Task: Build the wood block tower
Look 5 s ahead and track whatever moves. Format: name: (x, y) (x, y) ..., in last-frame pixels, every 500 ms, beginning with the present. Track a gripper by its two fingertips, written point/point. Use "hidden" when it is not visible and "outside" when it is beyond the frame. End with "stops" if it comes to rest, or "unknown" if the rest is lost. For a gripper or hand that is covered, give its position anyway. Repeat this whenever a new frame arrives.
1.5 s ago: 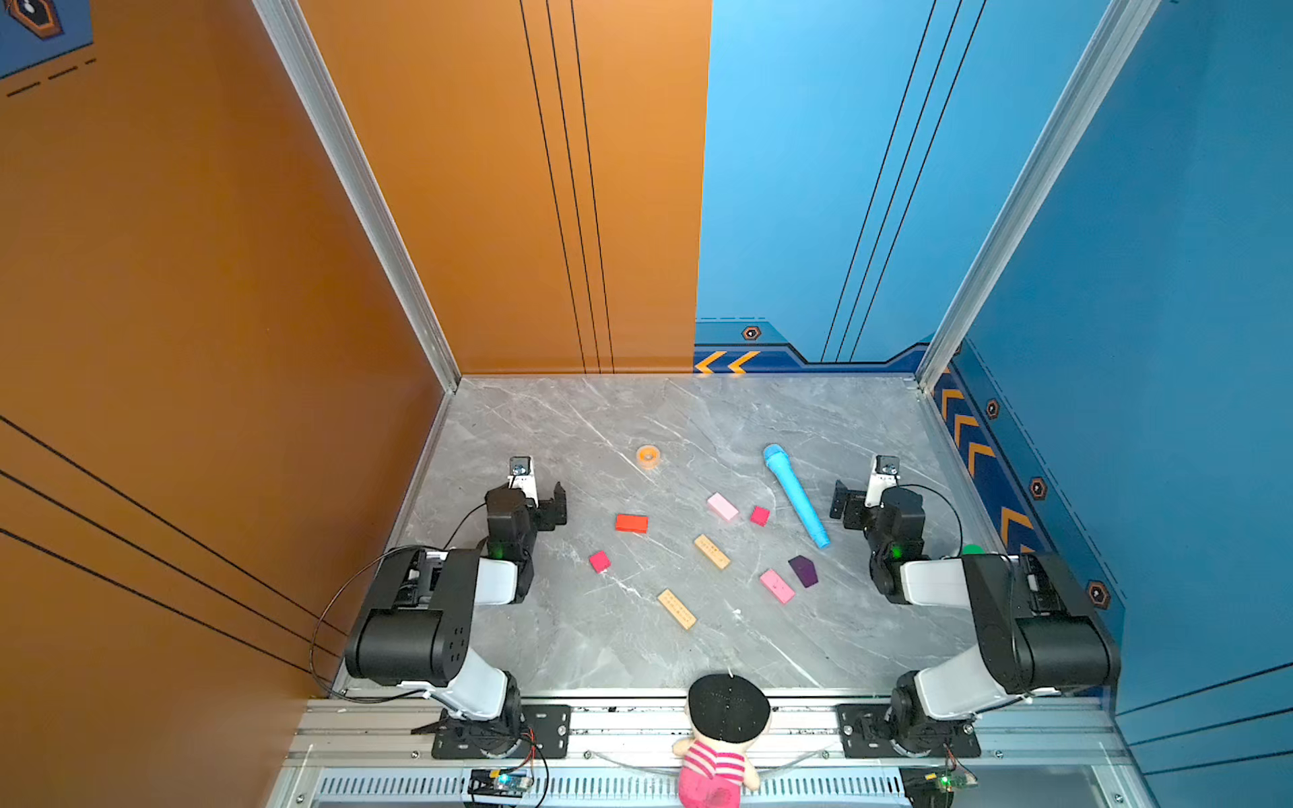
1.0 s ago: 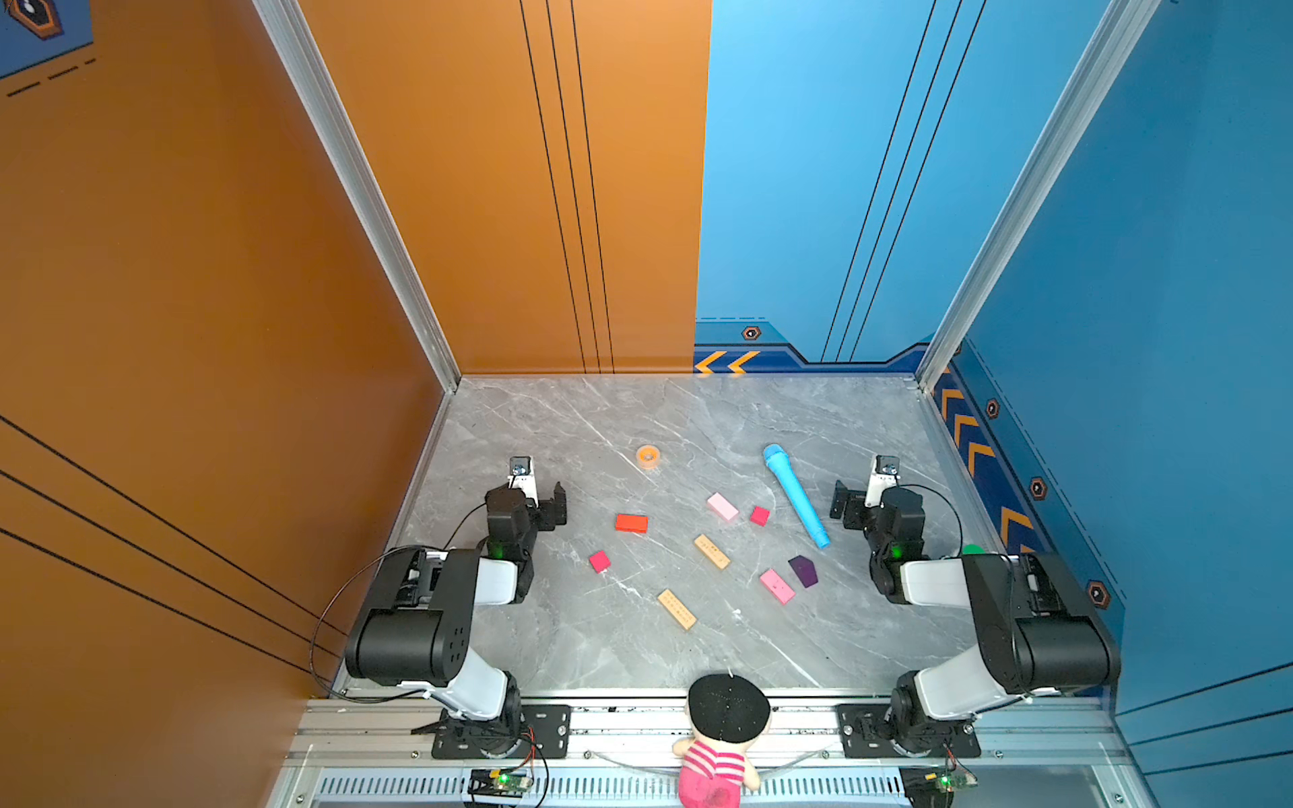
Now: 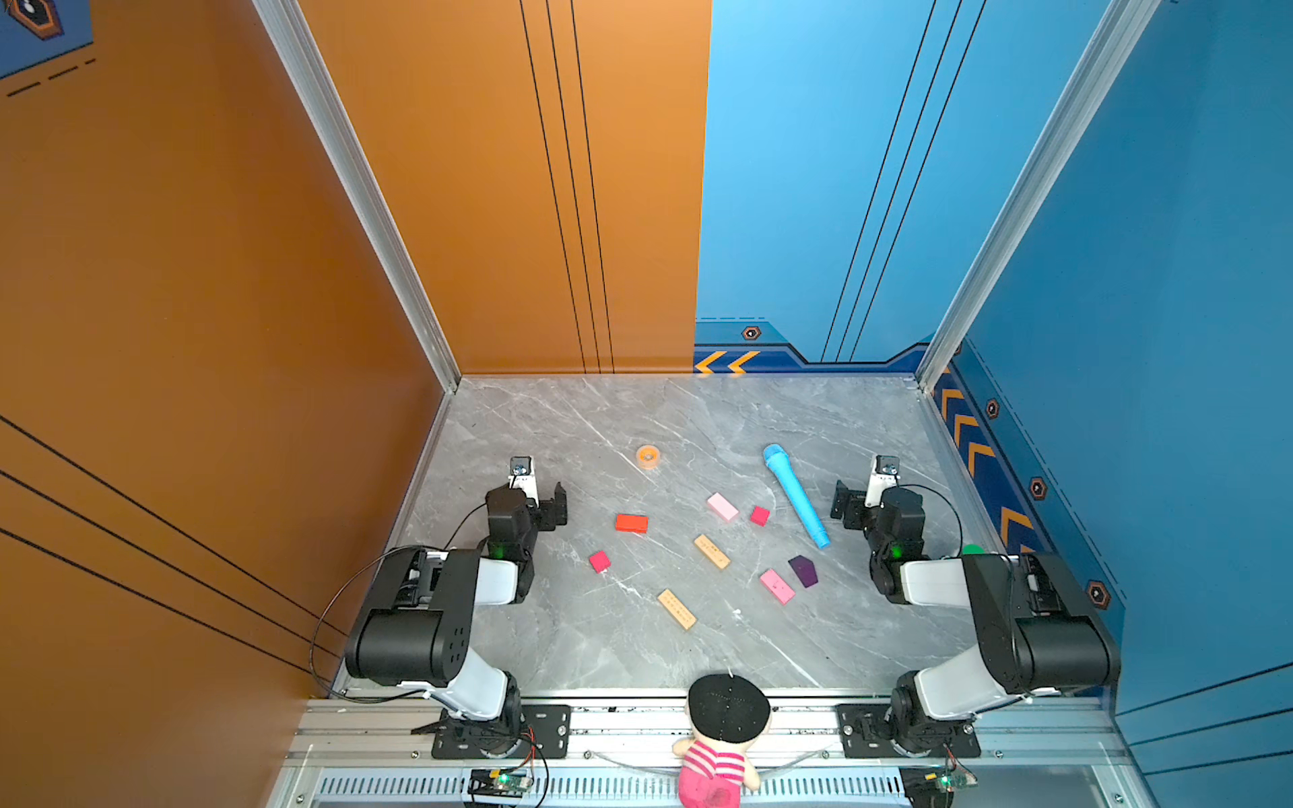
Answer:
robot's left gripper: (512, 487)/(559, 486) (503, 449)/(551, 447) (589, 469)/(628, 477) (646, 490)/(674, 501) (669, 512)/(695, 523) (680, 522)/(701, 532) (689, 530)/(702, 535) (690, 530)/(701, 535) (683, 526)/(695, 530) (675, 524)/(690, 528) (666, 524)/(682, 527)
robot's right gripper: (840, 484)/(887, 487) (861, 450)/(904, 458) (796, 471)/(827, 470) (740, 521)/(765, 518) (734, 555)/(743, 554) (730, 579)/(732, 579) (723, 576)/(723, 576) (722, 563)/(722, 563) (721, 548)/(721, 548) (719, 539)/(719, 539) (716, 534)/(716, 534)

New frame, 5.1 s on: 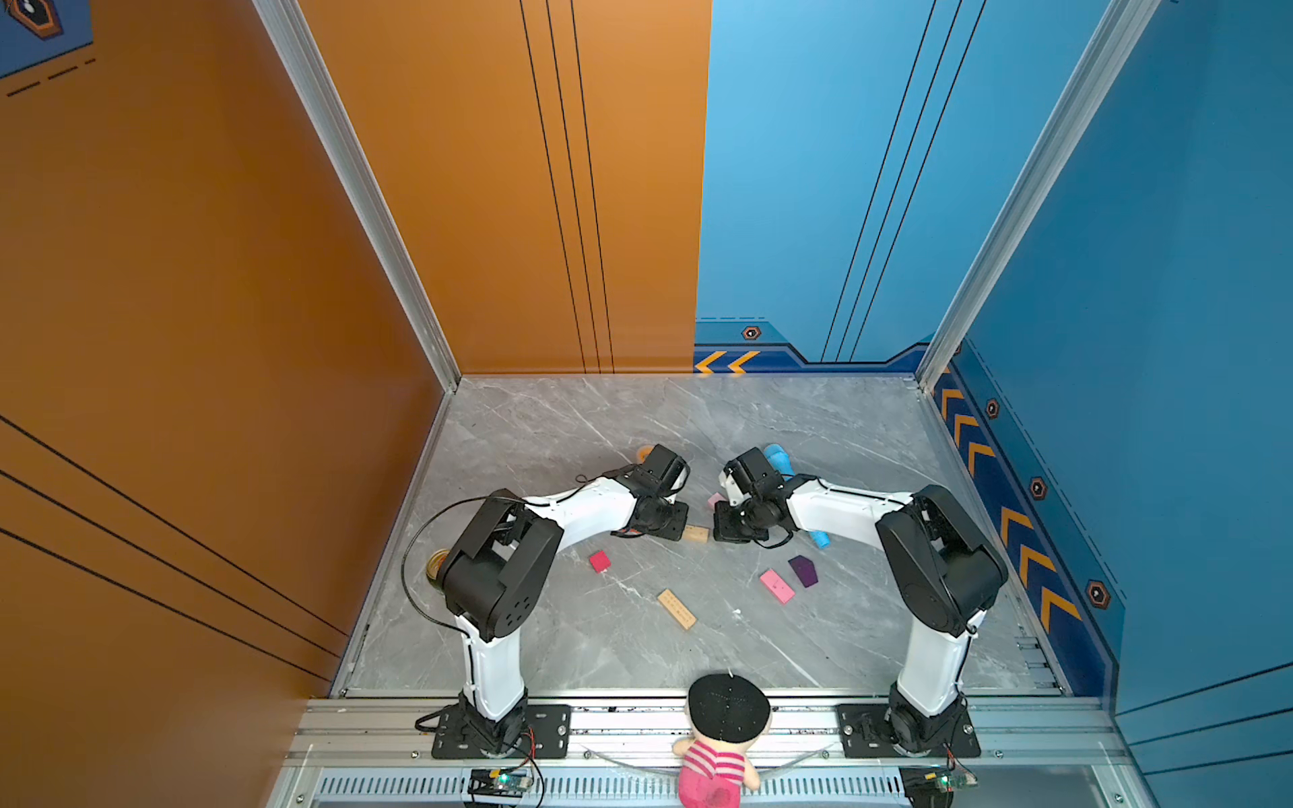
robot's left gripper: (664, 524)/(681, 528) (662, 518)/(682, 523) (647, 503)/(666, 507) (612, 507)/(636, 511) (608, 510)/(631, 513) (608, 510)/(632, 514) (609, 512)/(632, 516) (610, 516)/(633, 520) (611, 518)/(633, 522) (651, 539)/(652, 539) (665, 547)/(666, 547)
robot's right gripper: (715, 533)/(716, 533) (716, 533)/(716, 533) (709, 532)/(713, 531) (671, 595)/(691, 582) (668, 621)/(690, 601) (680, 619)/(691, 608) (688, 595)/(697, 587) (688, 578)/(699, 567) (685, 573)/(707, 553) (721, 583)/(721, 583) (705, 591)/(705, 591)

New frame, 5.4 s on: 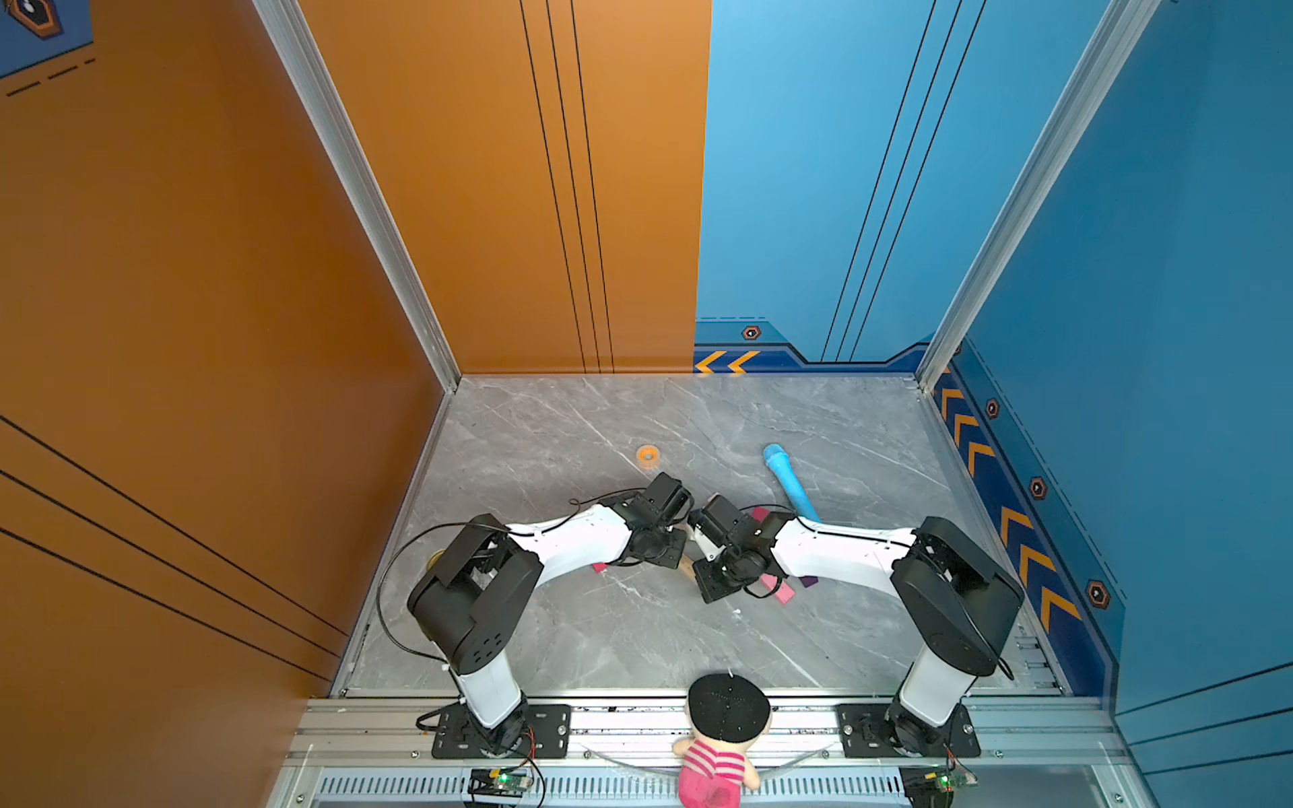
plain wooden block: (689, 570) (690, 563) (691, 555) (691, 549) stops
robot's right gripper: (703, 588)/(703, 588) (706, 578)/(706, 578) (707, 570)/(708, 570) (707, 560)/(708, 560) (707, 556)/(707, 556) (711, 550)/(712, 549) (712, 549)/(712, 549) (713, 548)/(713, 548) stops

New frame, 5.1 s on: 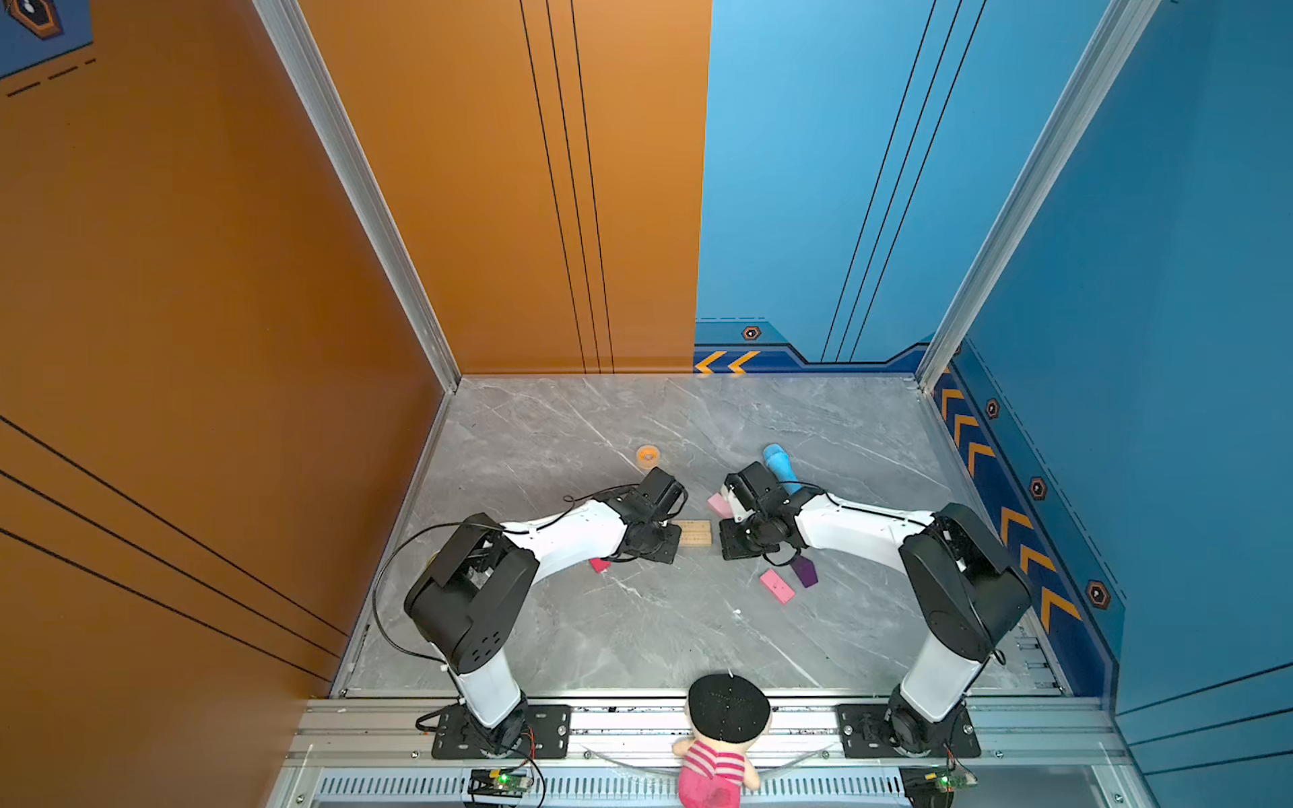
robot's left gripper: (661, 546)/(661, 546) (647, 534)/(647, 534) (637, 530)/(642, 531) (625, 526)/(633, 528) (624, 527)/(632, 528) (624, 527)/(631, 528) (624, 527)/(631, 528) (622, 529)/(630, 530) stops
robot's right gripper: (726, 547)/(726, 547) (737, 539)/(738, 538) (719, 507)/(743, 500) (715, 511)/(739, 502) (715, 515)/(738, 506) (721, 513)/(732, 509) (725, 510)/(736, 506) (696, 525)/(709, 519) (689, 539)/(702, 536) stops

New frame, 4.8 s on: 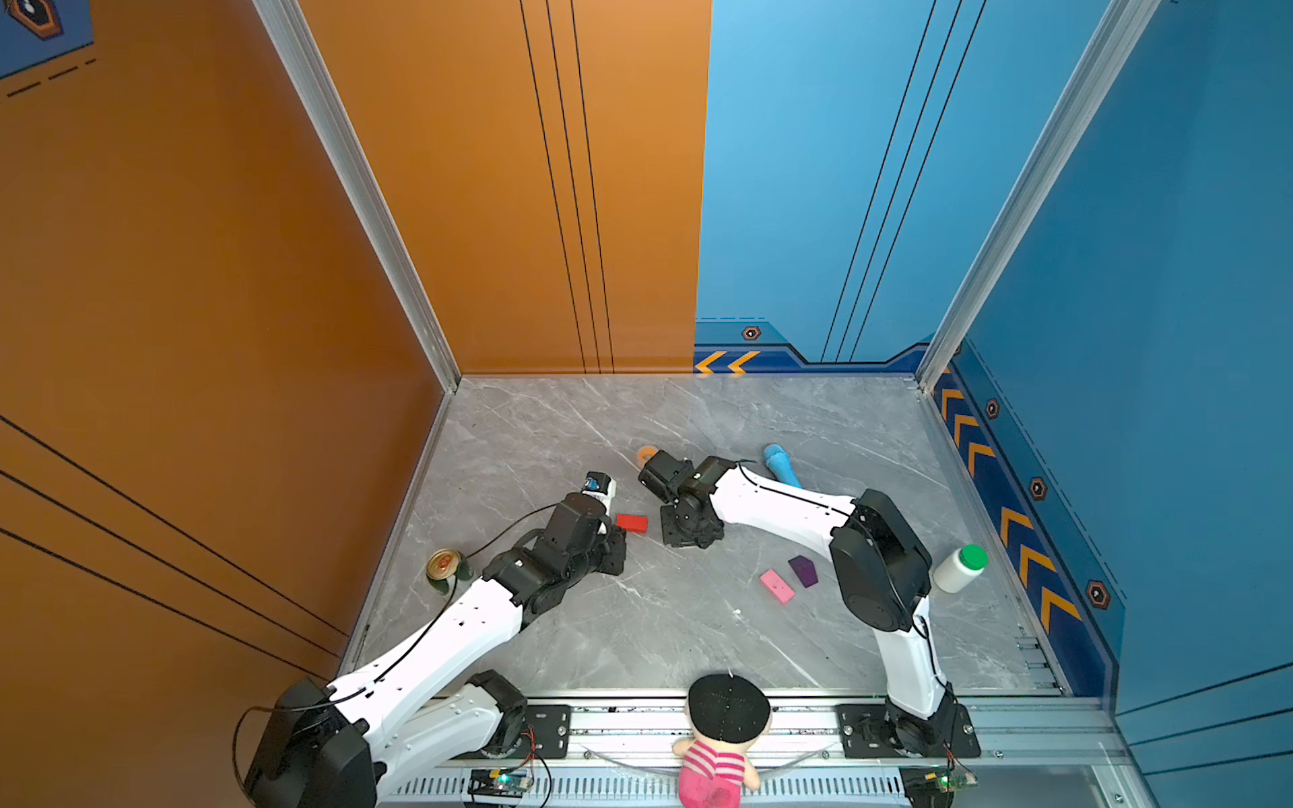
robot's right gripper: (680, 538)/(693, 537) (680, 539)/(693, 538) (681, 538)/(694, 537) (679, 538)/(695, 537) (677, 538)/(697, 537) (677, 538)/(698, 537) (677, 538)/(698, 537) (674, 539)/(700, 537) (670, 528)/(700, 527) (717, 535)/(746, 533) (758, 575)/(788, 571)

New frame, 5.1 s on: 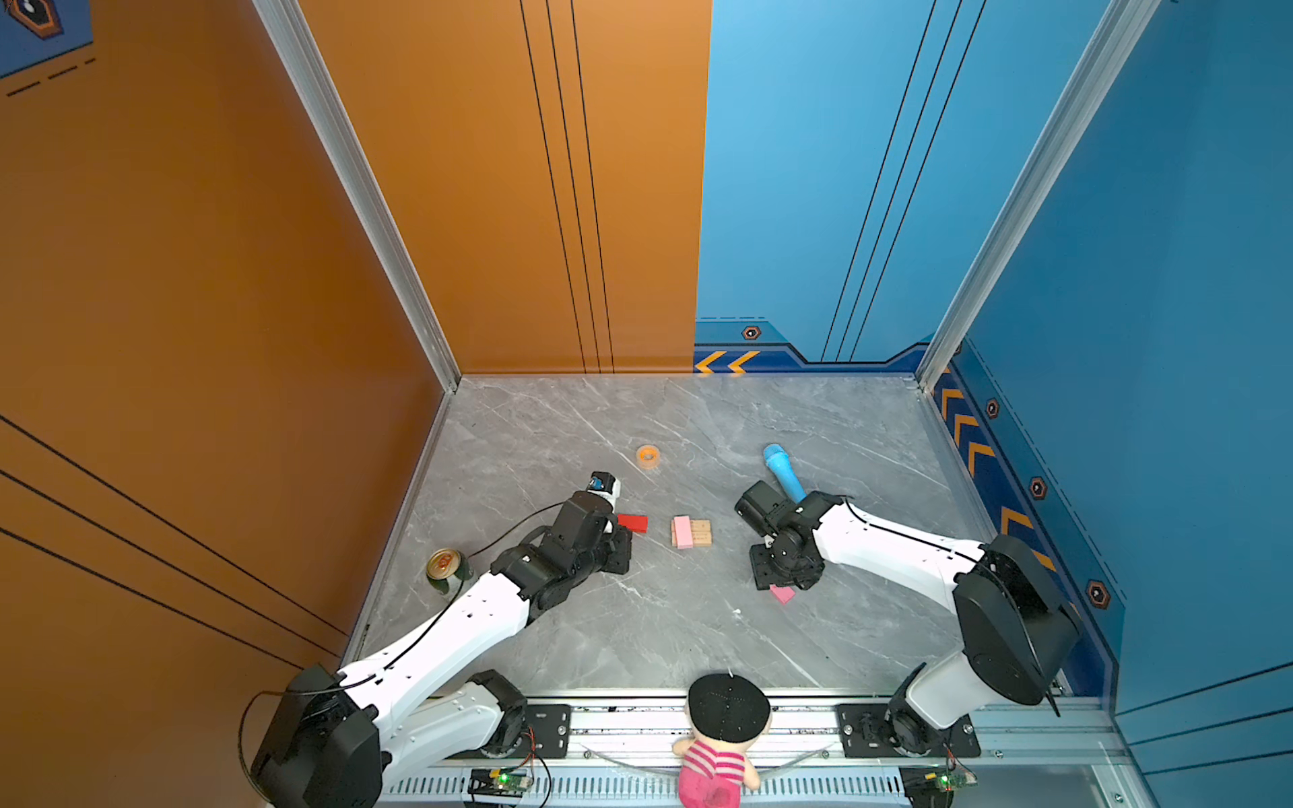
bright pink block: (776, 586) (778, 588) (776, 592) (759, 570) (725, 543) (709, 529) stops
robot's right gripper: (761, 581)/(791, 576) (760, 586)/(787, 582) (768, 589)/(784, 587) (756, 573)/(769, 571) (716, 534)/(729, 533) (703, 526)/(715, 525) (696, 527)/(711, 525) stops

